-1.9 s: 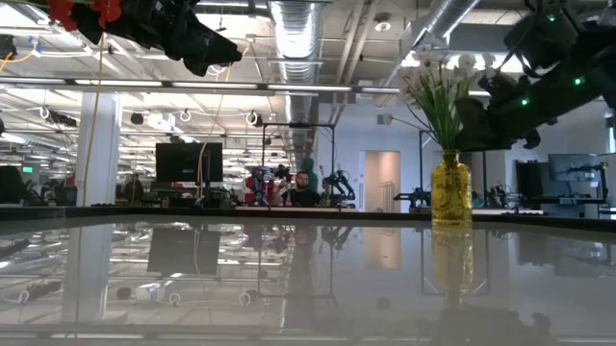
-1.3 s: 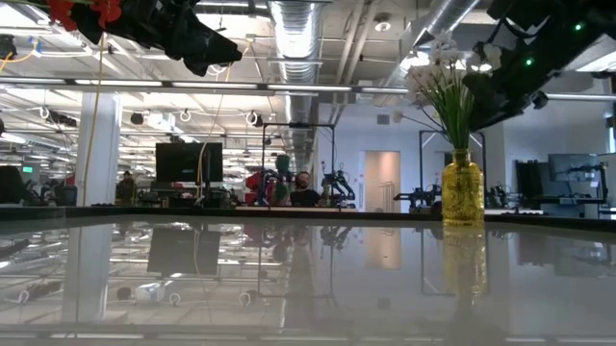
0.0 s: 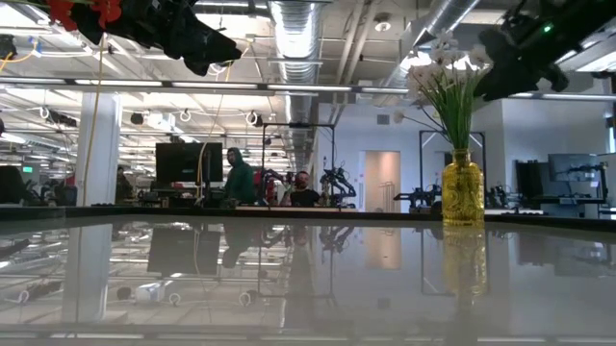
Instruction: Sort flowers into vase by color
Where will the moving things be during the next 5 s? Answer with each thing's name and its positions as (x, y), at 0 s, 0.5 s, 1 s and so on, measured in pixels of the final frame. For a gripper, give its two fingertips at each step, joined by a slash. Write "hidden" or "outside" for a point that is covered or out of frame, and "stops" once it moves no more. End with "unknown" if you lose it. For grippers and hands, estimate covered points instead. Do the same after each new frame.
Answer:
robot's left gripper: (240, 54)/(235, 47) (239, 54)/(235, 48) (239, 55)/(235, 48) (239, 55)/(235, 48) (239, 54)/(234, 47) (238, 55)/(233, 48) (239, 53)/(234, 46) (235, 39)/(231, 31) (195, 14)/(189, 3) (179, 64)/(176, 57) (187, 84)/(185, 78)
robot's right gripper: (474, 93)/(484, 98) (468, 99)/(476, 102) (464, 104)/(465, 104) (464, 102)/(465, 102) (459, 106)/(459, 107) (457, 112)/(459, 113) (461, 97)/(472, 102) (483, 58)/(493, 69) (519, 8)/(515, 29) (557, 68)/(555, 70) (490, 85)/(490, 85)

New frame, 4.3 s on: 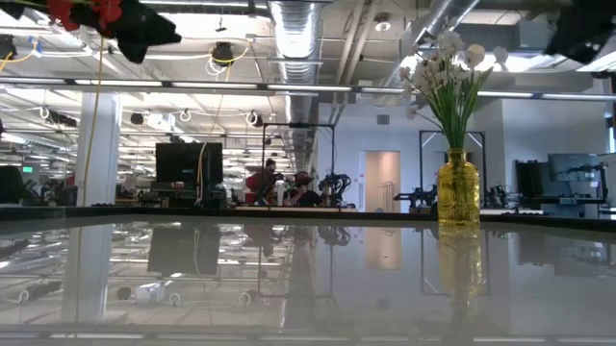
robot's left gripper: (181, 40)/(177, 31) (185, 83)/(183, 76) (187, 82)/(184, 74) (185, 96)/(182, 87) (183, 125)/(181, 118) (182, 129)/(181, 126) (175, 151)/(173, 150) (169, 161)/(167, 160) stops
robot's right gripper: (553, 41)/(548, 51) (523, 87)/(523, 87) (473, 111)/(473, 111) (485, 134)/(485, 134) (476, 126)/(475, 126) (472, 128)/(470, 129) stops

